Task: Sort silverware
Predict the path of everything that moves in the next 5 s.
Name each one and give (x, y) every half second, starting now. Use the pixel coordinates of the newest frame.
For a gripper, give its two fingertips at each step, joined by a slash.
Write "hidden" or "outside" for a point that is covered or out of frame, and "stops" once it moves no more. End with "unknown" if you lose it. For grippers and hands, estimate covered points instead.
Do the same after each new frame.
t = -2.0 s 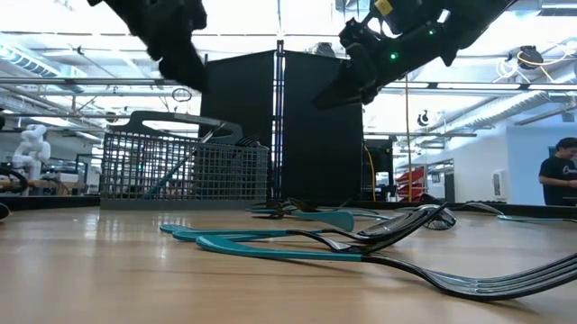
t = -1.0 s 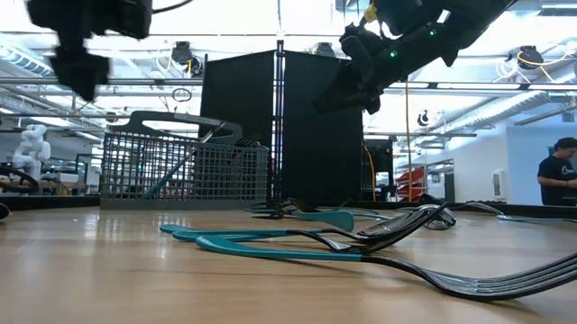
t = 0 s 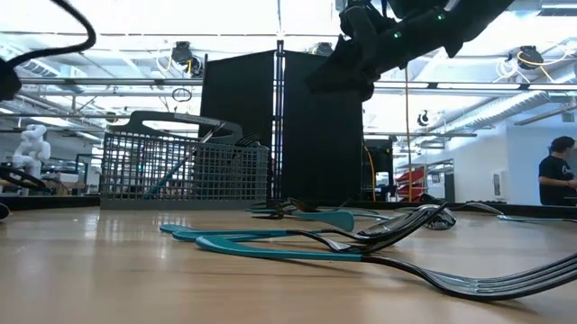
teal-handled fork: hidden hidden hidden hidden hidden (215, 77) (227, 117) (226, 149) (225, 166) stops
robot's left gripper: outside outside outside outside (121, 69)/(121, 69) (243, 73)/(243, 73) (234, 104)/(234, 104) (232, 128)/(233, 127) (221, 122)/(229, 121) (247, 74)/(247, 62) (292, 32)/(288, 9)
robot's right gripper: (304, 82)/(307, 89) (304, 75)/(306, 83) (306, 68)/(307, 77) (308, 60)/(309, 69) (317, 79)/(318, 87) (323, 96)/(324, 102) (329, 111)/(330, 115) (327, 110)/(329, 114) (326, 109)/(328, 113) (328, 111)/(330, 116) (339, 121)/(341, 127)

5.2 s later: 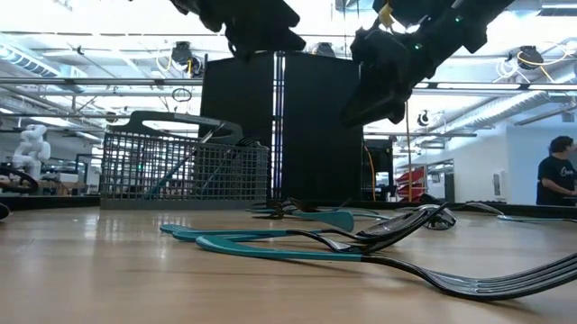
robot's left gripper: (300, 44)/(295, 22) (320, 78)/(316, 59) (338, 37)/(332, 10) (319, 75)/(312, 58) (242, 62)/(232, 54) (245, 31)/(232, 14) (275, 7)/outside outside (275, 12)/outside stops
robot's right gripper: (338, 120)/(341, 127) (340, 119)/(343, 126) (347, 120)/(349, 129) (421, 161)/(423, 169) (445, 156)/(447, 166) (534, 142)/(533, 159) (558, 153)/(557, 153) (530, 141)/(538, 139) (523, 184)/(535, 183) (560, 228)/(575, 227) (560, 232)/(561, 232)

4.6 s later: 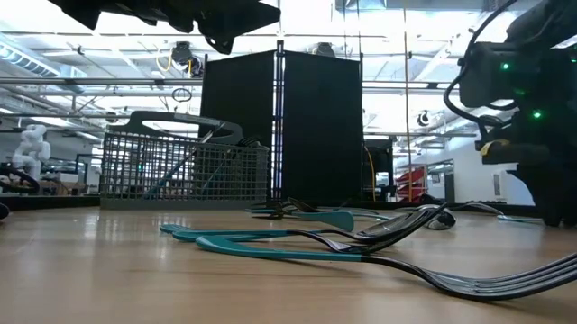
teal-handled fork: (546, 220) (537, 219) (457, 150) (376, 80) (319, 78) (267, 93) (251, 92) (243, 94) (254, 87) (248, 80) (237, 73)
robot's left gripper: (275, 13)/outside (274, 17)/outside (262, 87)/(261, 60) (274, 80)/(281, 44) (259, 101)/(272, 66) (240, 119)/(254, 84) (242, 118)/(255, 83) (249, 99)/(250, 95) (261, 92)/(261, 92) (277, 37)/(277, 37) (236, 65)/(236, 65)
robot's right gripper: (562, 233)/(575, 232) (550, 226)/(551, 226) (419, 162)/(419, 162) (362, 76)/(362, 76) (309, 105)/(309, 105) (269, 104)/(269, 104) (261, 100)/(261, 100) (255, 98)/(255, 98) (264, 89)/(260, 82) (330, 23)/(324, 22) (384, 66)/(378, 60)

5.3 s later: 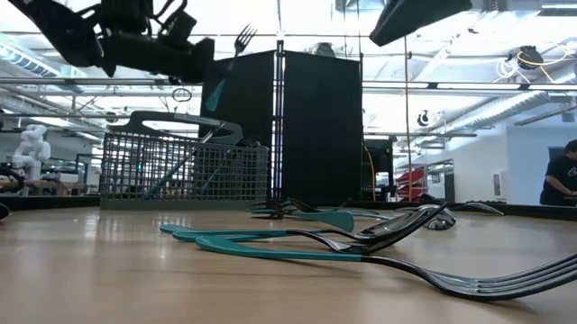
teal-handled fork: (230, 68) (229, 99) (227, 130) (226, 163) (225, 169) (225, 169) (225, 169) (225, 169) hidden hidden (225, 169)
teal-handled fork: (391, 265) (391, 265) (391, 265) (391, 265) (391, 265) (391, 265) (391, 265) (391, 265) (391, 265) (387, 265) (301, 123)
robot's left gripper: (232, 75)/(232, 75) (234, 106)/(234, 106) (234, 128)/(234, 128) (234, 129)/(239, 129) (239, 99)/(244, 96) (227, 35)/(215, 19) (220, 38)/(190, 19) (322, 113)/(291, 102) (386, 226)/(365, 229) (342, 286)/(337, 288) (340, 67)/(340, 67)
robot's right gripper: (376, 42)/(371, 38) (368, 36)/(364, 32) (369, 37)/(365, 33) (369, 37)/(365, 33) (371, 39)/(367, 36) (372, 40)/(369, 38) (367, 35)/(365, 34) (372, 39)/(369, 39) (367, 40)/(366, 42) (376, 33)/(376, 41) (392, 15)/(392, 23)

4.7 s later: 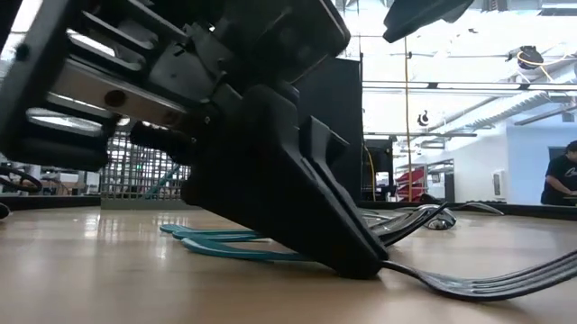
teal-handled fork: (385, 265) (245, 28) hidden (211, 37) (209, 55) (223, 94) (227, 126) (228, 160) (223, 212) stops
robot's left gripper: (334, 274)/(332, 275) (294, 8)/(294, 8) outside (219, 27)/(219, 27) (220, 50)/(220, 50) (231, 88)/(231, 88) (238, 106)/(238, 106) (233, 108)/(236, 106) (254, 85)/(256, 83) (233, 166)/(233, 166) (224, 203)/(221, 203)
robot's right gripper: (385, 28)/(384, 37) (408, 6)/(410, 12) (443, 27)/(443, 27) (436, 58)/(436, 58) (424, 81)/(424, 81) (416, 79)/(416, 79) (416, 78)/(416, 78) (415, 78)/(415, 78) (419, 83)/(419, 83) (416, 82)/(416, 82) (411, 80)/(411, 80)

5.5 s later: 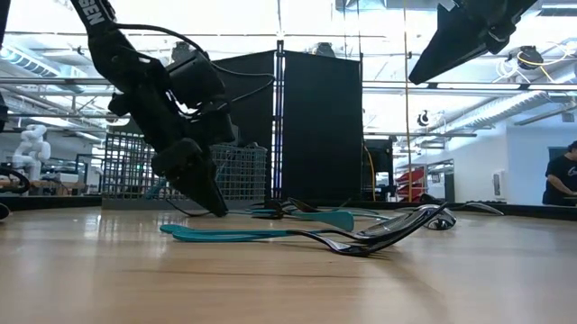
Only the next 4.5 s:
teal-handled fork: (219, 212) (224, 184) (220, 128) (213, 114) (205, 132) (201, 155) (200, 162) stops
teal-handled spoon: (283, 208) (308, 209) (325, 210) stops
robot's left gripper: (219, 218)/(217, 219) (219, 202)/(219, 202) (220, 103)/(220, 103) (202, 95)/(202, 95) (195, 122)/(195, 122) (206, 123)/(197, 125) (224, 103)/(213, 111) (255, 90)/(255, 90) (268, 122)/(253, 119) (296, 196)/(286, 203)

